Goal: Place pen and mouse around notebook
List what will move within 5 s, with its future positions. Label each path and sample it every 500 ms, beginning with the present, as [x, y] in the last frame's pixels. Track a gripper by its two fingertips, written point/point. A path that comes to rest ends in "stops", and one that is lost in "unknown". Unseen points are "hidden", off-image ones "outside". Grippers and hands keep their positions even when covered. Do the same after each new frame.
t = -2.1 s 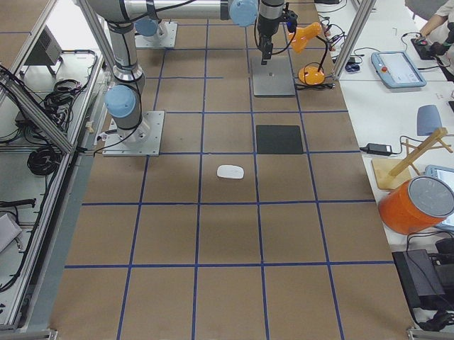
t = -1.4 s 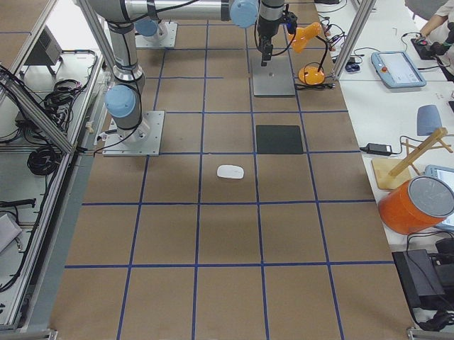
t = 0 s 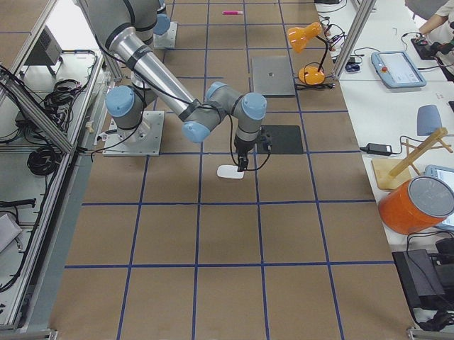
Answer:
white computer mouse: [231, 171] [231, 171] [231, 171] [233, 171] [236, 170] [251, 158] [267, 146] [280, 136] stops
pink pen: [232, 13] [232, 13] [232, 13] [232, 13] [232, 13] [232, 13] [232, 13] [232, 12] [235, 8] [237, 5] hidden
right gripper: [241, 171]/[241, 164] [239, 177]/[239, 167] [238, 181]/[238, 168] [239, 179]/[239, 167] [240, 176]/[240, 166] [257, 164]/[257, 154] [273, 152]/[273, 142] [286, 137]/[286, 128] [280, 113]/[279, 105] [274, 88]/[273, 82] [258, 74]/[258, 69]
left gripper: outside outside [236, 4]/[236, 1] [236, 9]/[236, 6] [236, 14]/[236, 11] [236, 14]/[236, 11] [236, 14]/[236, 11] [236, 14]/[236, 11] outside outside outside

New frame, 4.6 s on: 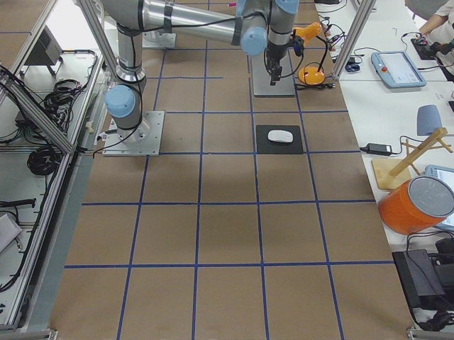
pink pen: [238, 4] hidden hidden [244, 40] [243, 52] [242, 65] [240, 70] [238, 74] stops
right gripper: [273, 85]/[272, 79] [255, 73]/[255, 67] [253, 73]/[253, 67] [253, 75]/[253, 69] [253, 72]/[253, 67] [254, 69]/[254, 64] stops
left gripper: outside outside outside [245, 40]/[248, 41] [243, 50]/[246, 51] [242, 62]/[245, 62] [239, 66]/[243, 66] [238, 69]/[242, 70] [237, 65]/[244, 66] [236, 61]/[246, 62] [236, 58]/[248, 59]

